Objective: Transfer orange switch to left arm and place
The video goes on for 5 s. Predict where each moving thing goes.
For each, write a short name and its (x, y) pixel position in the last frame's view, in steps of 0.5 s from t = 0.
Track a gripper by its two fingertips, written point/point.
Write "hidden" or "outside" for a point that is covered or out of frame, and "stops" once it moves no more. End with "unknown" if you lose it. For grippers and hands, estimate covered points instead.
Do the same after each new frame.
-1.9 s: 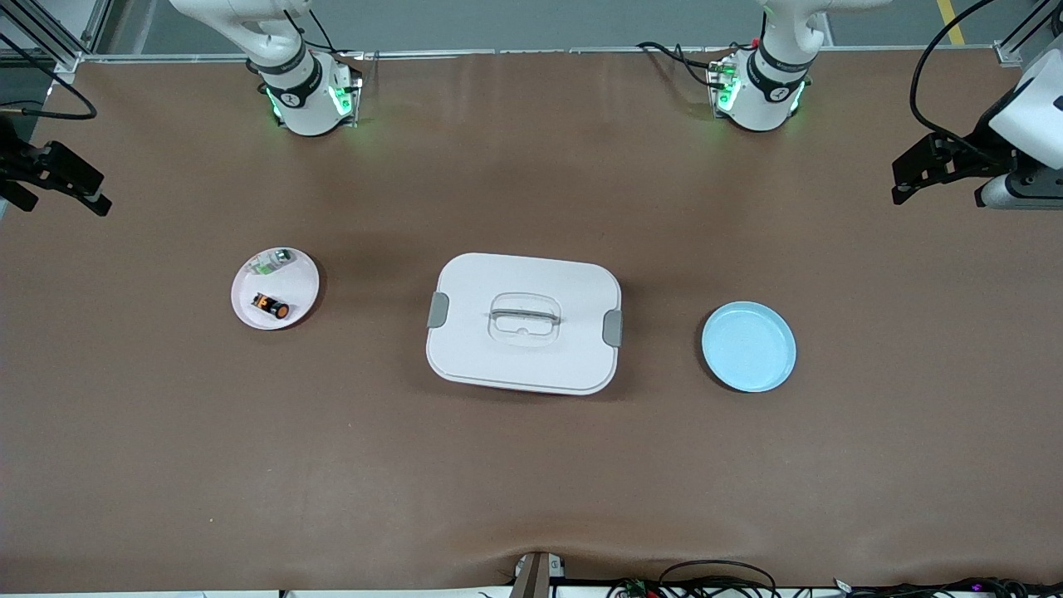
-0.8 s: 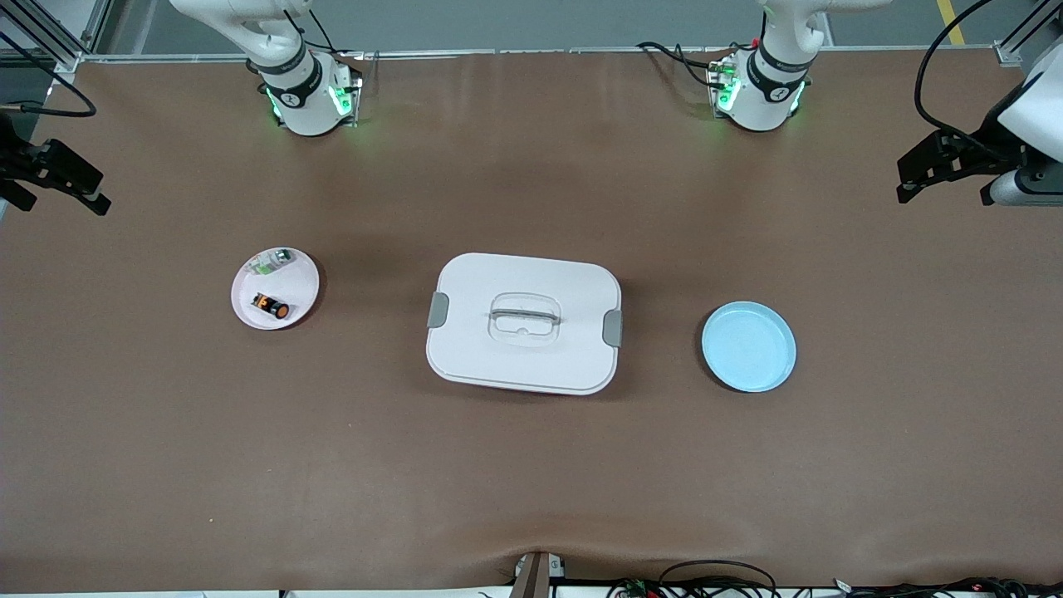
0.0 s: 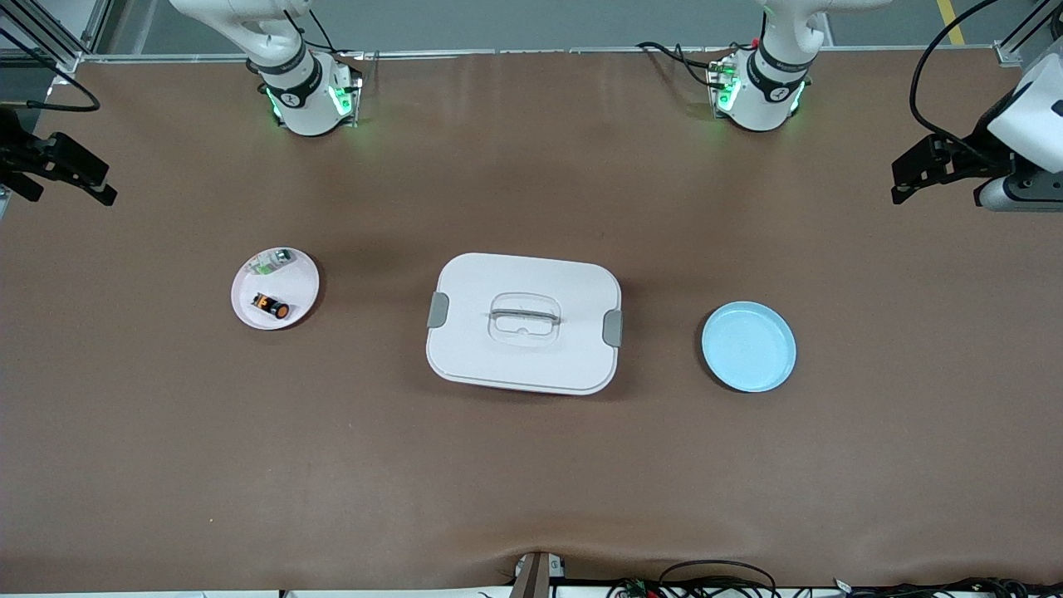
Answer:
robot's right gripper: (44, 195)/(112, 199) (82, 209)/(144, 213) (153, 254)/(202, 266) (211, 276)/(249, 290) (235, 300)/(270, 316) (242, 299)/(276, 316) (249, 296)/(282, 312) (254, 294)/(287, 310) stops

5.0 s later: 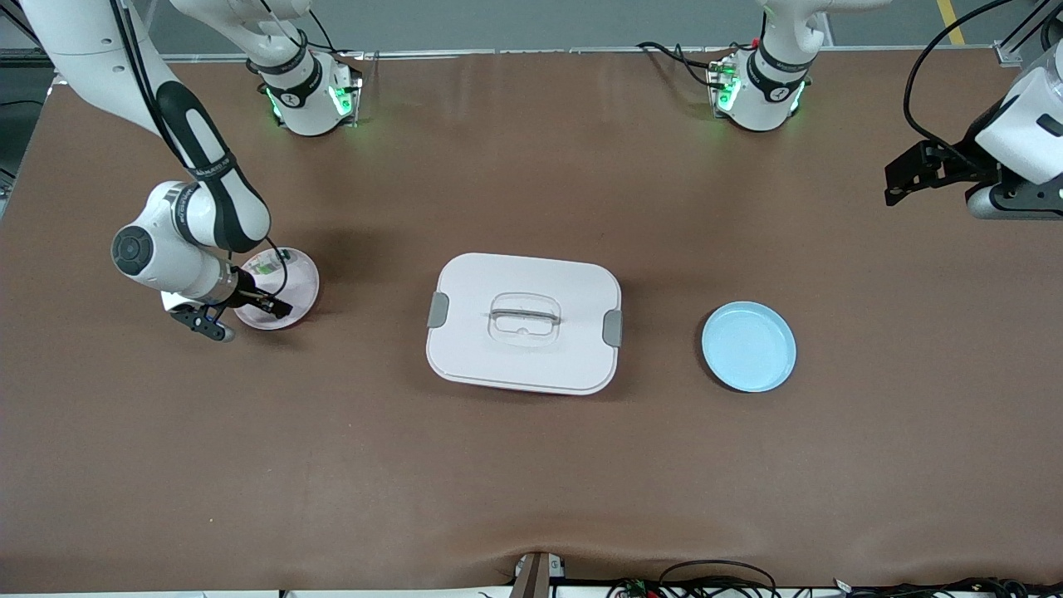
orange and black switch: (271, 306) (276, 302) (273, 275) (335, 241) (415, 230) (492, 237) (549, 224) (593, 202) (604, 195) stops
robot's left gripper: (891, 200)/(964, 202) (891, 200)/(964, 202) (890, 200)/(964, 202) (886, 198)/(959, 200) (884, 197)/(957, 200) (881, 197)/(955, 200) (835, 187)/(901, 196) (734, 165)/(792, 178) (662, 190)/(712, 205) (610, 200)/(653, 213) (596, 199)/(628, 209)
robot's right gripper: (260, 297)/(285, 309) (263, 295)/(289, 306) (254, 265)/(283, 276) (285, 220)/(319, 239) (412, 196)/(441, 224) (484, 214)/(509, 244) (549, 206)/(570, 240) (601, 189)/(617, 227) (611, 183)/(626, 221) stops

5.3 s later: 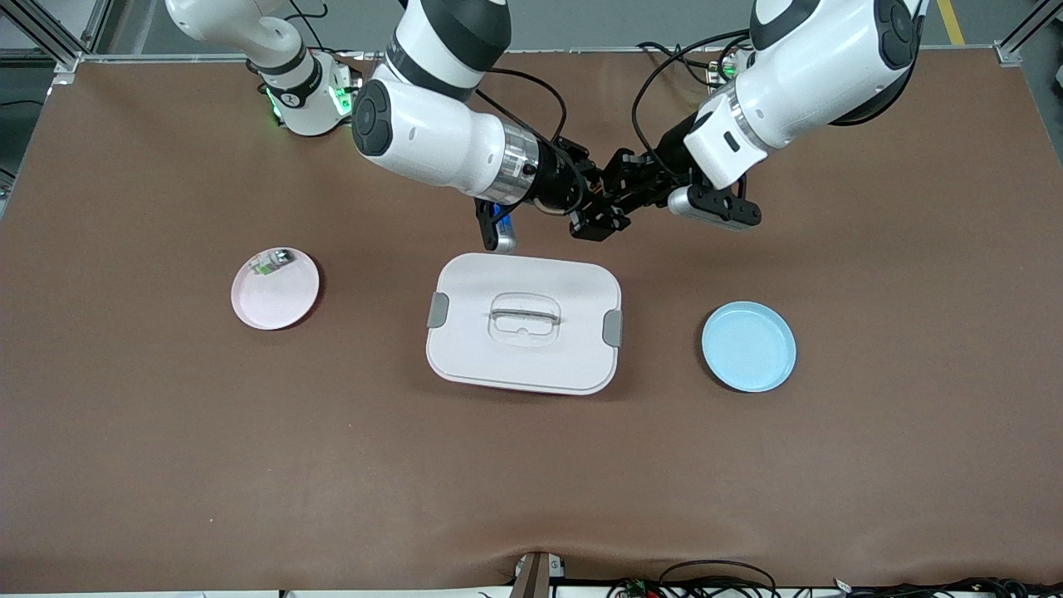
orange and black switch: (605, 194) (605, 194) (609, 194) (678, 221) (743, 260) (761, 298) (755, 326) (750, 337) stops
robot's left gripper: (597, 201)/(618, 207) (598, 202)/(618, 207) (600, 202)/(621, 207) (661, 214)/(684, 220) (747, 246)/(771, 257) (762, 291)/(781, 307) (755, 320)/(769, 337) (752, 332)/(763, 349) (746, 329)/(759, 351) (746, 331)/(776, 369) (771, 321)/(824, 350)
robot's right gripper: (611, 183)/(626, 222) (611, 184)/(626, 222) (607, 177)/(625, 228) (607, 176)/(625, 228) (586, 167)/(610, 216) (480, 137)/(519, 176) (345, 157)/(395, 182) (235, 190)/(288, 202) (167, 195)/(227, 201) (114, 190)/(173, 194) (84, 192)/(144, 196)

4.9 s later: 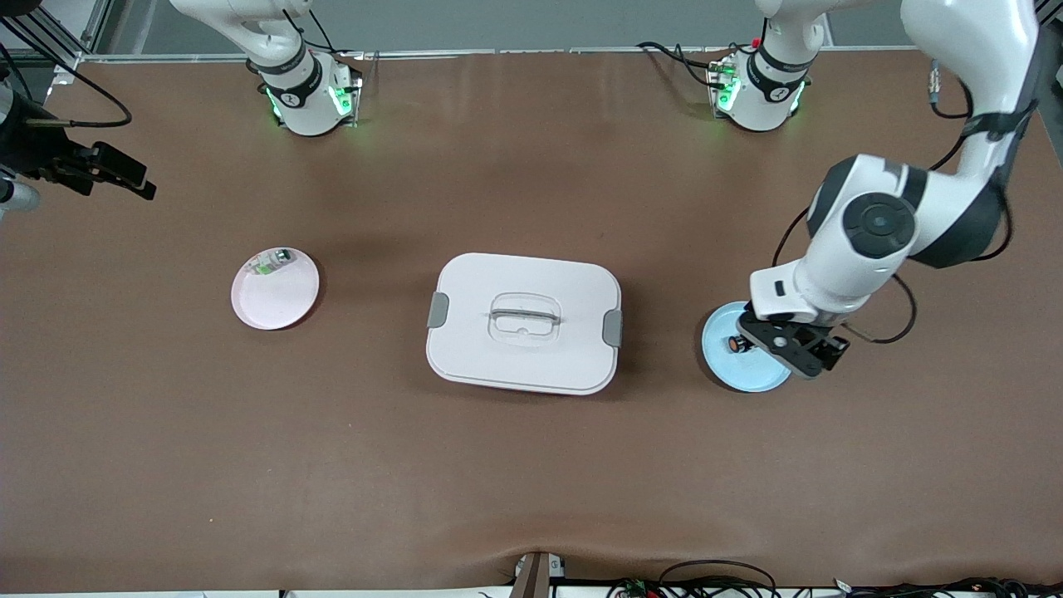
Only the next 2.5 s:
robot's left gripper: (758, 328)/(803, 362) (787, 313)/(851, 327) (817, 283)/(889, 286) (877, 220)/(950, 214) (879, 188)/(952, 182) (888, 183)/(959, 176)
robot's right gripper: (93, 189)/(152, 194) (64, 192)/(127, 197) (30, 196)/(98, 202) (32, 202)/(100, 208) stops

